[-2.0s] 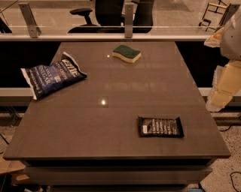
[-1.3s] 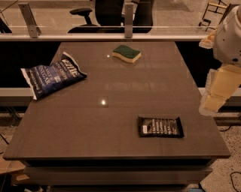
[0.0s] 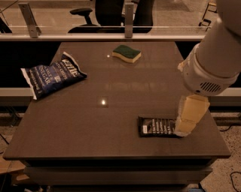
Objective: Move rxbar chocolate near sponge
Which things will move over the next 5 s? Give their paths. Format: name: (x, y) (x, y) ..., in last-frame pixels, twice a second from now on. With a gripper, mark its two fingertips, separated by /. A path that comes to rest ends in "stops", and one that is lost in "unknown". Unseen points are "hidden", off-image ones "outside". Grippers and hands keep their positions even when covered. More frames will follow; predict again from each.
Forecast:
black chocolate rxbar: (161, 127) (161, 127) (161, 127) (161, 127) (161, 127) (161, 127) (161, 127) (161, 129) (162, 120) (166, 108) (177, 93)
gripper with yellow fingers: (181, 135)/(179, 112) (177, 143)/(176, 116) (174, 151)/(172, 120) (170, 154)/(169, 121) (169, 155)/(168, 120) (168, 153)/(167, 121) (167, 148)/(166, 123) (167, 140)/(166, 122) (168, 130)/(168, 113) (173, 119)/(172, 102) (183, 103)/(182, 88)

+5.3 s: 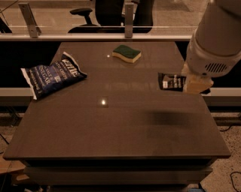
black chocolate rxbar: (183, 83) (184, 67) (177, 55) (170, 47) (165, 45) (162, 46) (161, 48) (160, 51) (157, 54) (152, 59) (150, 61)
gripper with yellow fingers: (190, 93)/(188, 78) (192, 76)/(189, 63) (187, 63)/(185, 51) (178, 54)/(176, 44) (172, 52)/(170, 41) (168, 52)/(166, 42) (167, 54)/(166, 44) (165, 57)/(164, 47) (162, 60)/(161, 50) (156, 64)/(156, 55) (154, 66)/(154, 57)

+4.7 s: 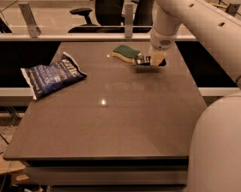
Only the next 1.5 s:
black chocolate rxbar: (150, 61) (150, 61) (150, 64) (150, 67)

